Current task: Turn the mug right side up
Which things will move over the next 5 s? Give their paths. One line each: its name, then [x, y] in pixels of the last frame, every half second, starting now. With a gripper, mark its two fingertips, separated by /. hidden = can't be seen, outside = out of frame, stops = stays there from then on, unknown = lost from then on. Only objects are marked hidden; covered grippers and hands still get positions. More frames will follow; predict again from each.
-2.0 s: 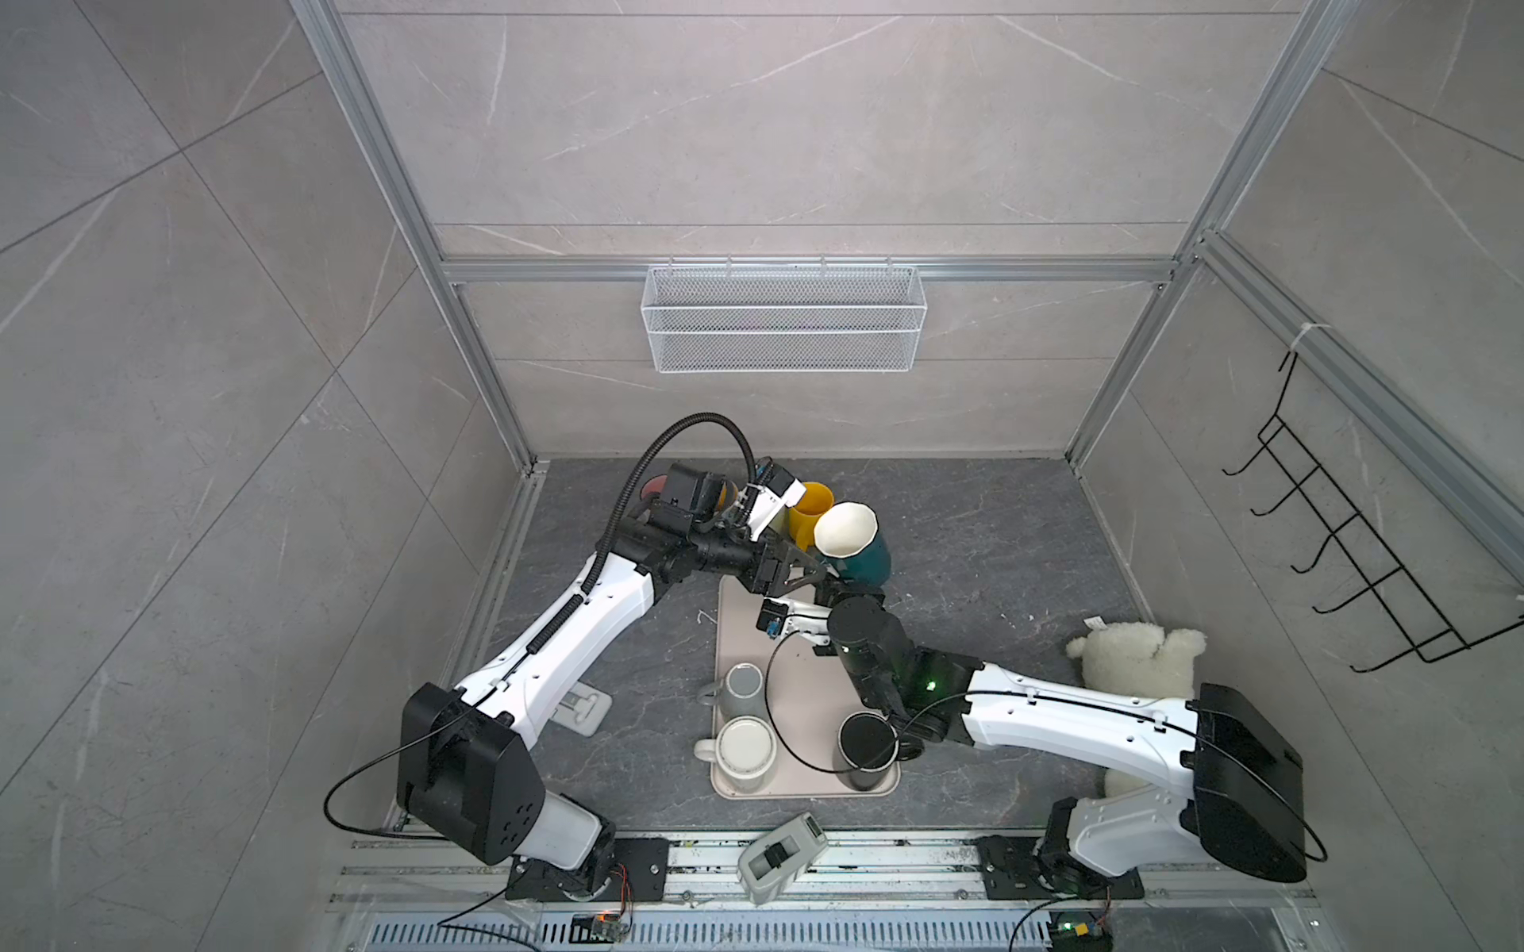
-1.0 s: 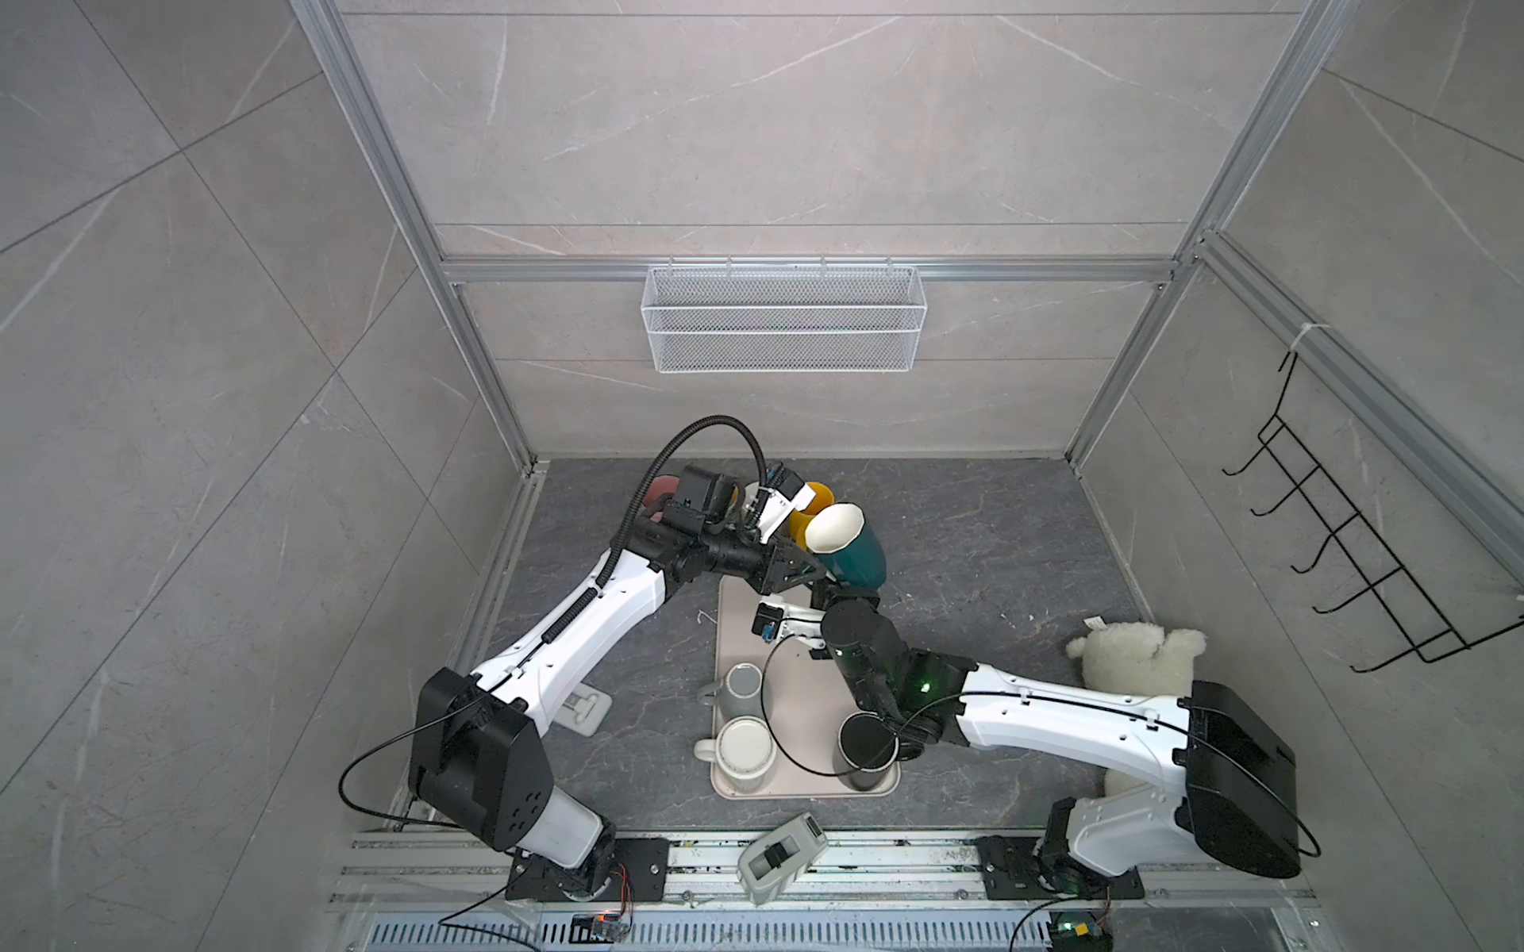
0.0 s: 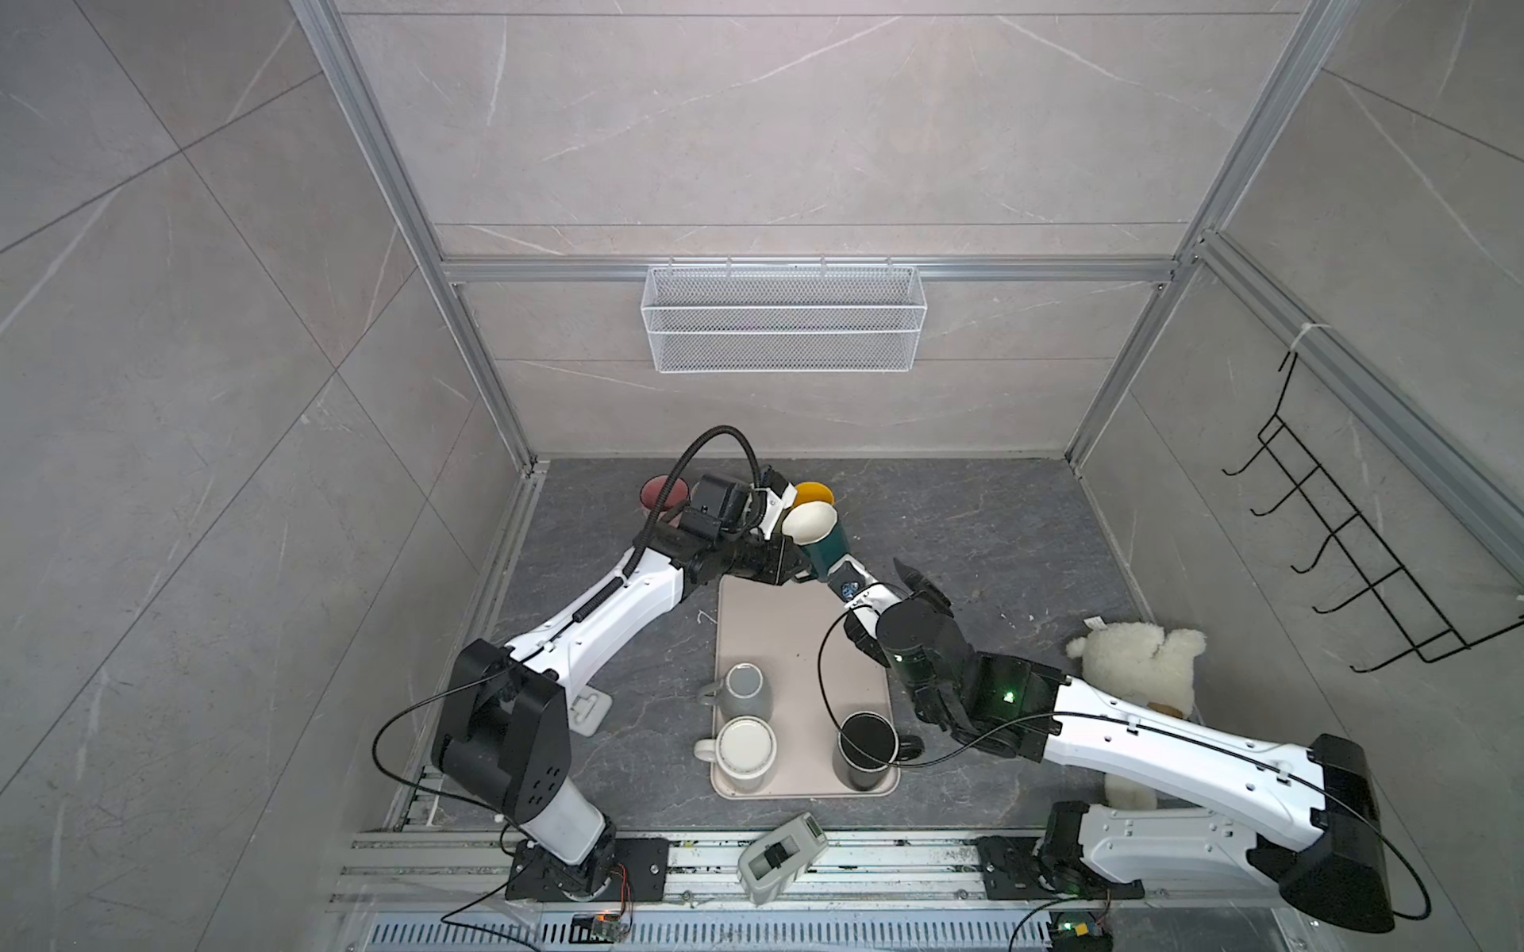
teal mug: [817, 538] [845, 519] [867, 507] stops
left gripper: [807, 562]/[803, 571] [839, 542]/[831, 547] [869, 533]/[860, 535] [867, 531]/[855, 533] [867, 531]/[855, 533] [868, 532]/[852, 533] [870, 532]/[850, 533] [871, 534]/[846, 533] [861, 535]/[832, 532] [825, 541]/[797, 534] [772, 567]/[743, 560]
right gripper: [848, 588]/[898, 562] [874, 602]/[907, 561] [917, 614]/[888, 578] [931, 595]/[900, 566] [931, 595]/[900, 566] [930, 597]/[900, 568] [929, 598]/[900, 570] [928, 600]/[900, 572] [924, 605]/[896, 577] [915, 630]/[893, 604] [921, 696]/[904, 668]

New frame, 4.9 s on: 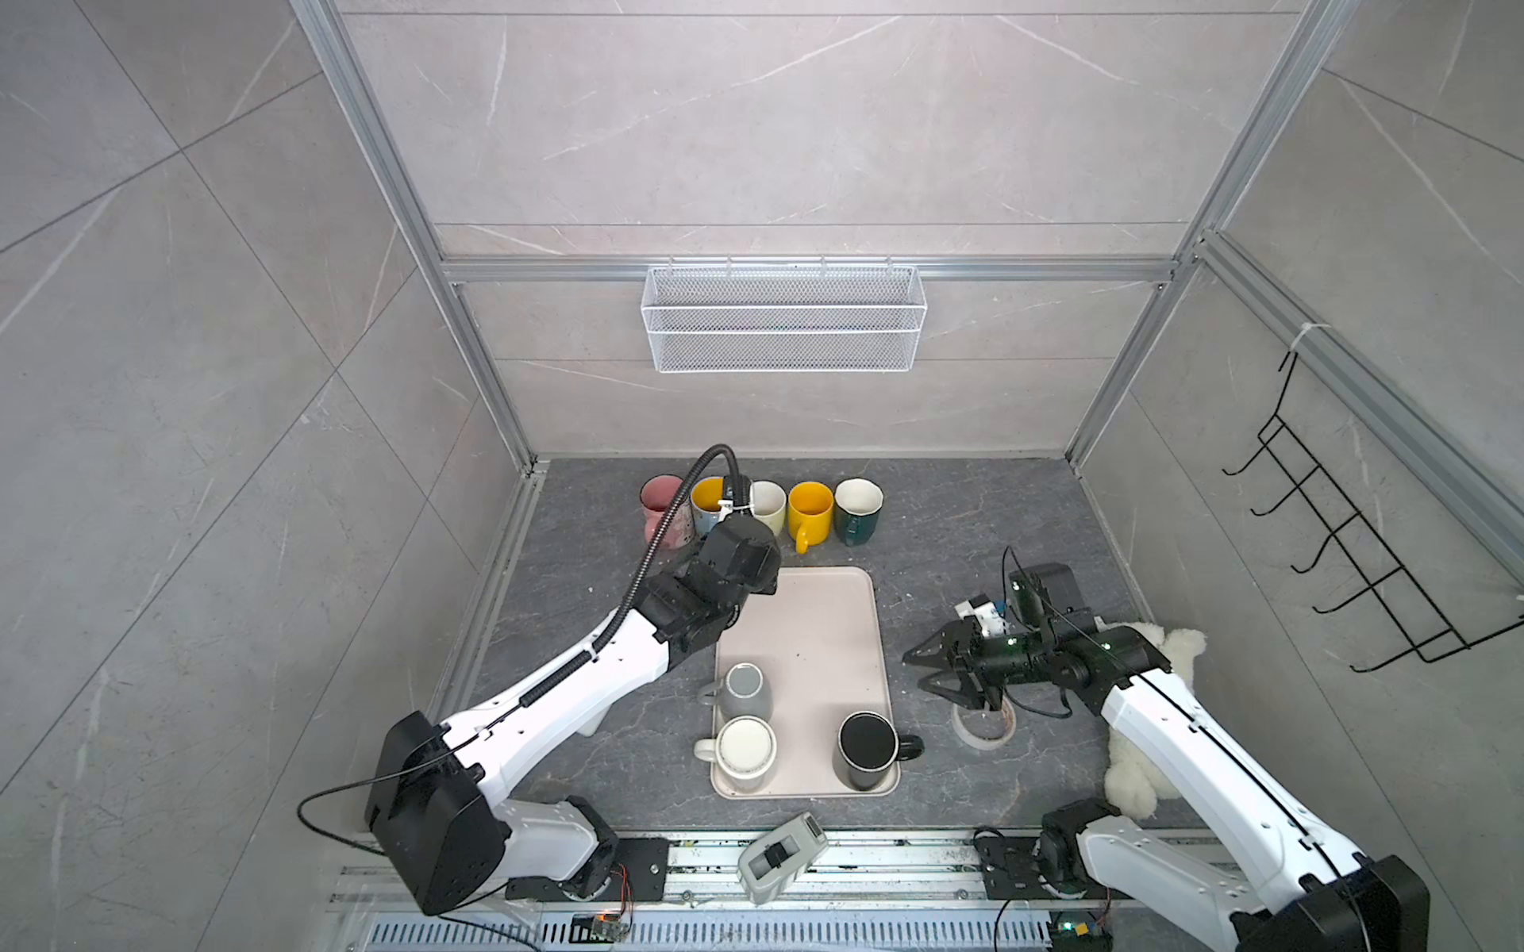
black mug: [869, 750] [869, 750] [869, 750] [868, 750] [866, 751] [865, 752] [862, 707] [866, 662] [889, 627] [875, 584] [859, 544]
left gripper: [774, 564]/[745, 557] [764, 579]/[735, 572] [761, 585]/[733, 578] [763, 585]/[735, 578] [765, 584]/[736, 577] [766, 583]/[738, 576] [764, 579]/[736, 572] [758, 545]/[739, 555] [805, 503]/[793, 529] [822, 507]/[814, 535] [825, 512]/[816, 543]
right gripper: [919, 683]/[903, 657] [928, 749]/[908, 715] [918, 766]/[901, 729] [908, 753]/[894, 723] [904, 742]/[893, 721] [901, 730]/[891, 719] [888, 681]/[880, 671] [888, 638]/[881, 628] [906, 617]/[903, 605] [861, 584]/[867, 576] [828, 560]/[838, 554]

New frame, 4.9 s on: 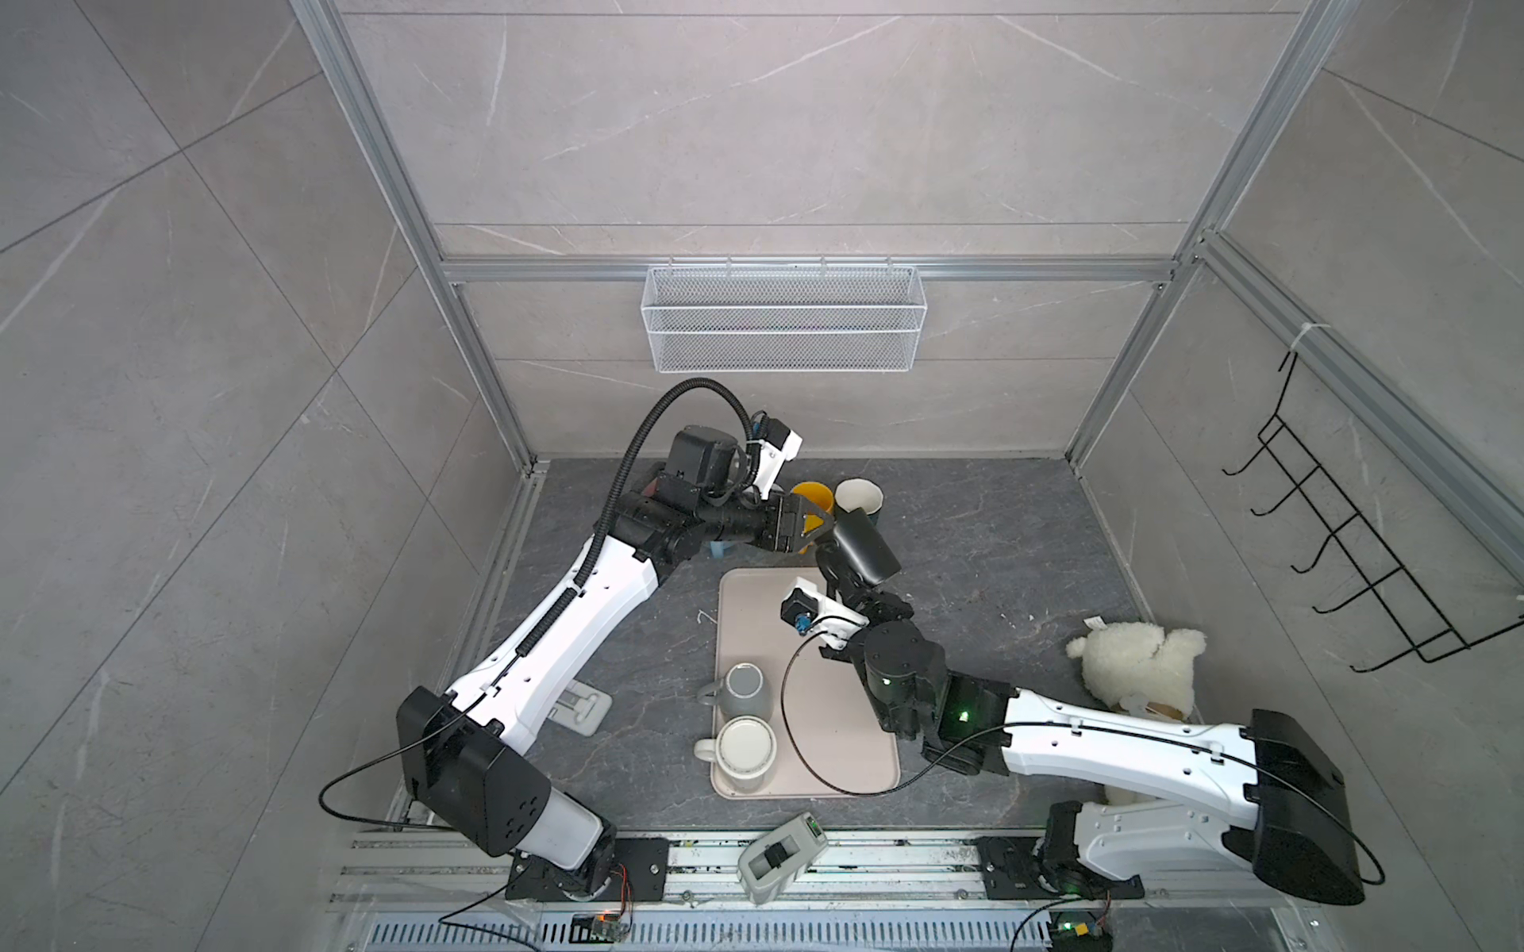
black mug: [860, 547] [857, 524] [854, 522] [857, 524] [860, 528] [860, 528] [843, 534] [857, 550] [888, 552] [909, 549] [908, 538]
left gripper: [826, 512]/[817, 543] [819, 516]/[812, 545] [825, 524]/[819, 545] [825, 529]/[820, 543] [824, 532]/[819, 544] [824, 538]/[819, 550] [816, 548]/[812, 560] [839, 566]/[831, 574] [881, 570]/[871, 572] [912, 569]/[900, 566] [911, 559]/[899, 557]
right gripper: [829, 562]/[838, 555] [822, 552]/[833, 547] [818, 554]/[830, 549] [817, 556]/[829, 551] [815, 559]/[832, 554] [821, 570]/[864, 564] [861, 619]/[862, 585] [895, 627]/[862, 593] [922, 577]/[910, 549] [944, 539]/[949, 512] [949, 541]/[955, 514]

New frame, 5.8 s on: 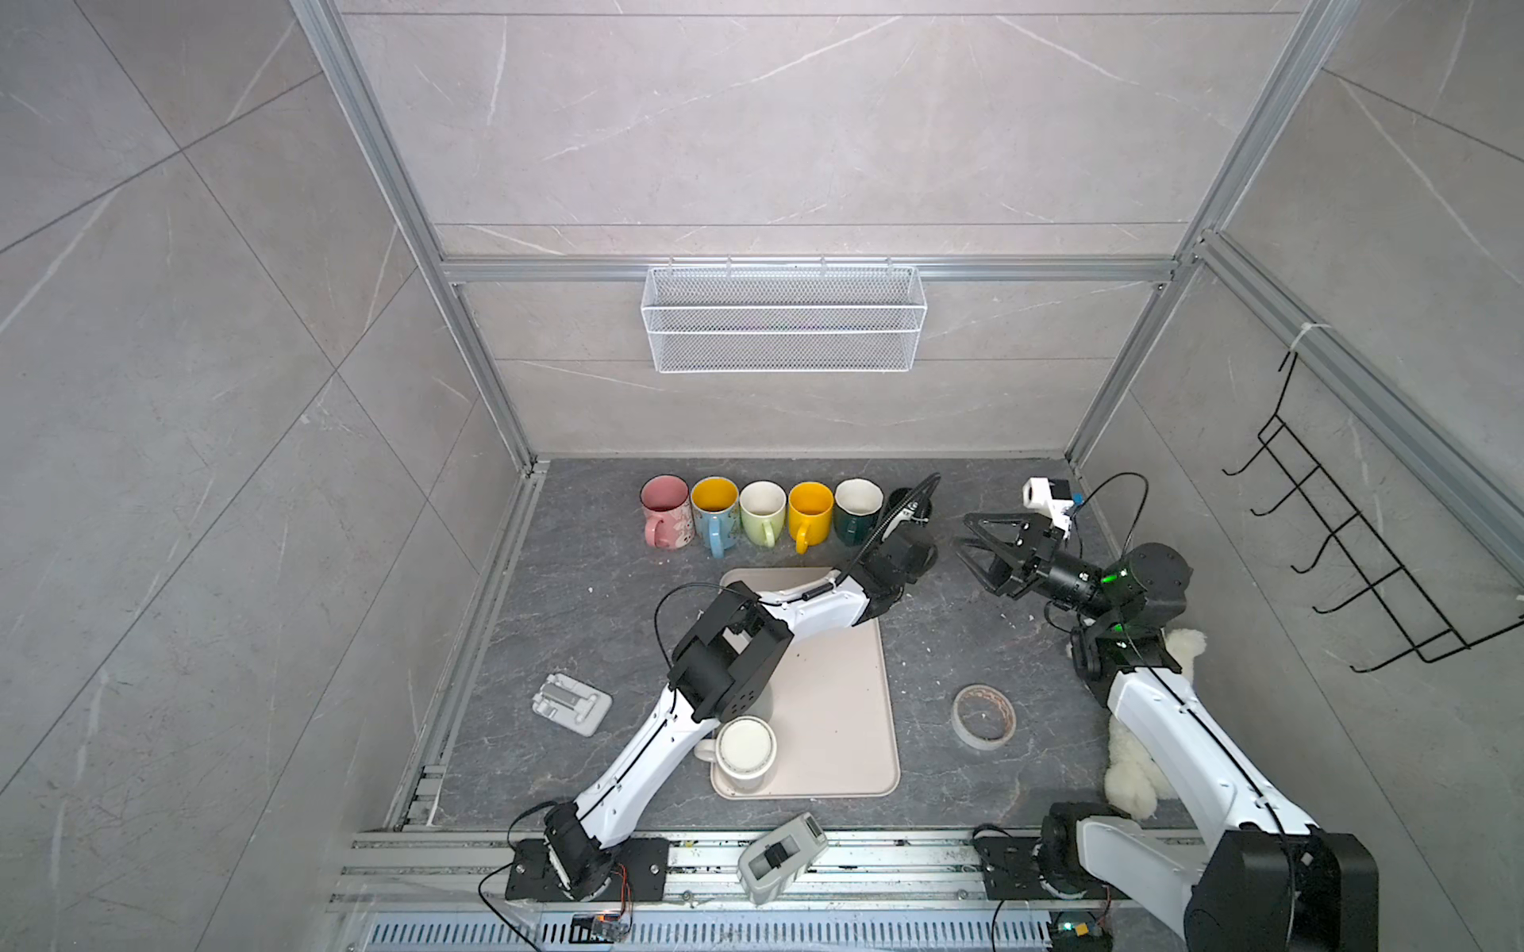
left gripper: [910, 545]/[898, 543] [912, 544]/[893, 540] [914, 543]/[888, 538] [904, 536]/[876, 529] [883, 539]/[855, 529] [821, 582]/[795, 570] [751, 623]/[727, 616] [736, 653]/[713, 654] [724, 681]/[705, 700] stops
right gripper: [957, 545]/[964, 516] [957, 551]/[962, 522] [957, 557]/[960, 528] [951, 574]/[953, 546] [931, 594]/[932, 566] [864, 623]/[856, 595] [828, 638]/[818, 611] [826, 635]/[814, 609] stops

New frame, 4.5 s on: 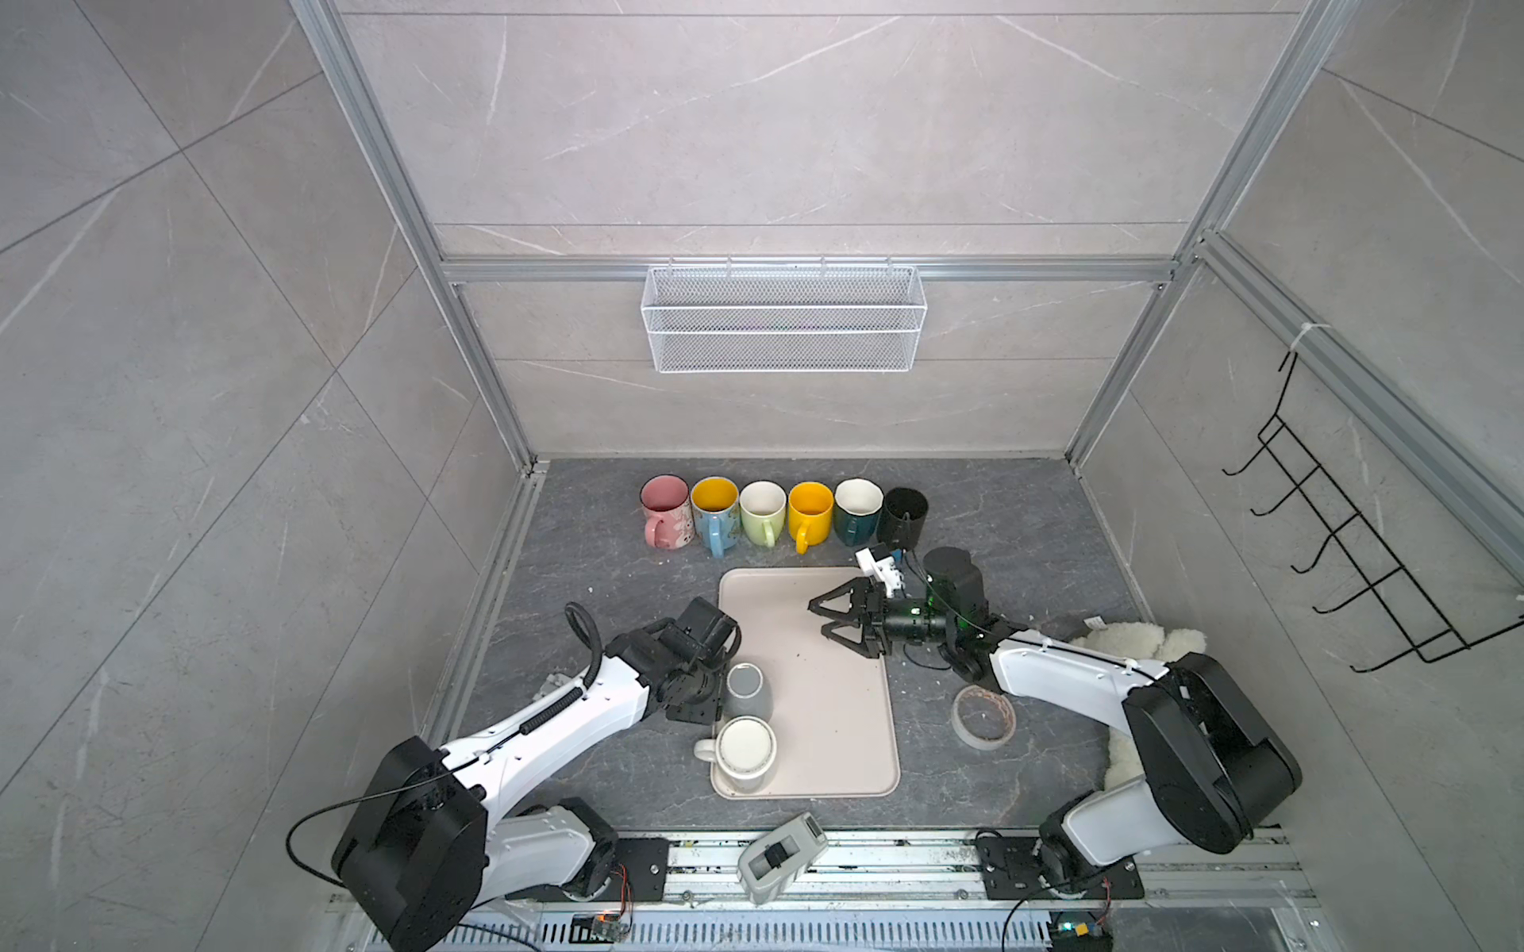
grey mug: [741, 693] [741, 693] [748, 693] [744, 673] [744, 644] [747, 622] [767, 605] [784, 591] [791, 596] [795, 601] [806, 606]
left gripper: [721, 685]/[710, 700] [719, 688]/[712, 697] [724, 685]/[717, 695] [727, 663]/[719, 673] [737, 631]/[727, 644] [756, 619]/[743, 630] [785, 631]/[771, 634] [796, 622]/[782, 627] [800, 626]/[786, 631] stops
right gripper: [822, 631]/[807, 605] [822, 631]/[807, 605] [822, 633]/[807, 607] [823, 635]/[808, 610] [825, 634]/[810, 611] [835, 618]/[819, 598] [851, 600]/[834, 583] [836, 620]/[822, 602] [819, 628]/[809, 615] stops

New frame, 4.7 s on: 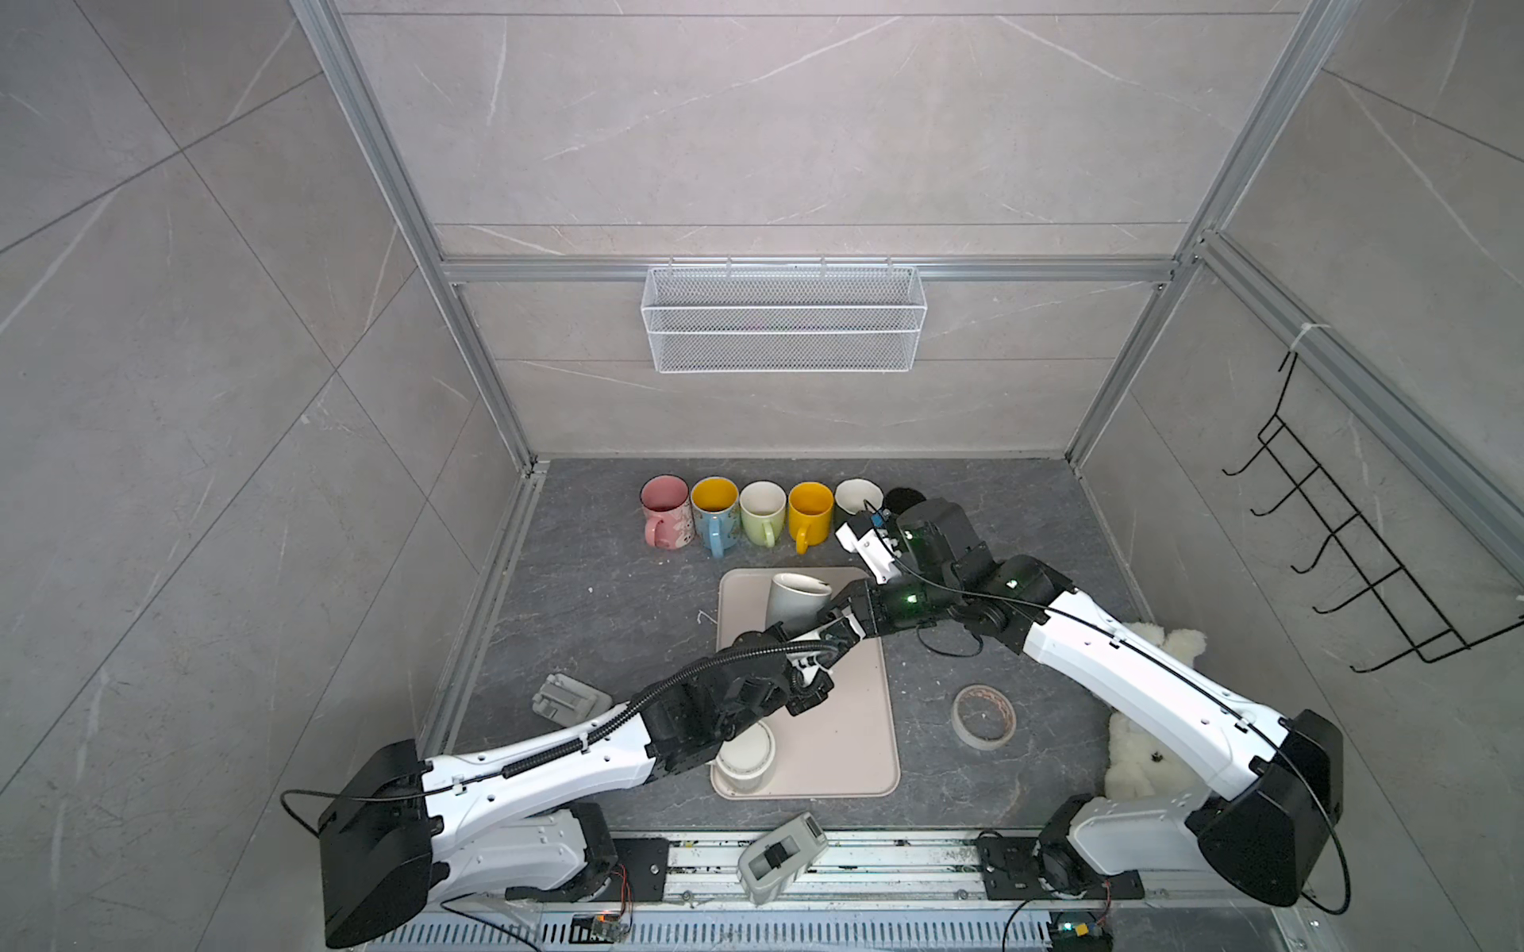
grey mug: [798, 605] [812, 607] [871, 591] [933, 567] [959, 544] [958, 533] [955, 526] stops
left gripper: [803, 631]/[788, 635] [811, 627]/[780, 625] [809, 608]/[774, 604] [796, 590]/[761, 585] [781, 583]/[748, 578] [775, 582]/[741, 577] [774, 581]/[741, 576] [774, 581]/[741, 576] [774, 581]/[741, 576] [774, 583]/[741, 578] [760, 588]/[726, 583]
right gripper: [814, 628]/[807, 619] [829, 626]/[822, 617] [885, 615]/[879, 603] [937, 595]/[941, 586] [955, 573]/[966, 567] [952, 560]/[964, 556] [948, 555]/[960, 552] [943, 547]/[955, 545] [940, 547]/[958, 545] [936, 550]/[962, 547] [943, 555]/[972, 552]

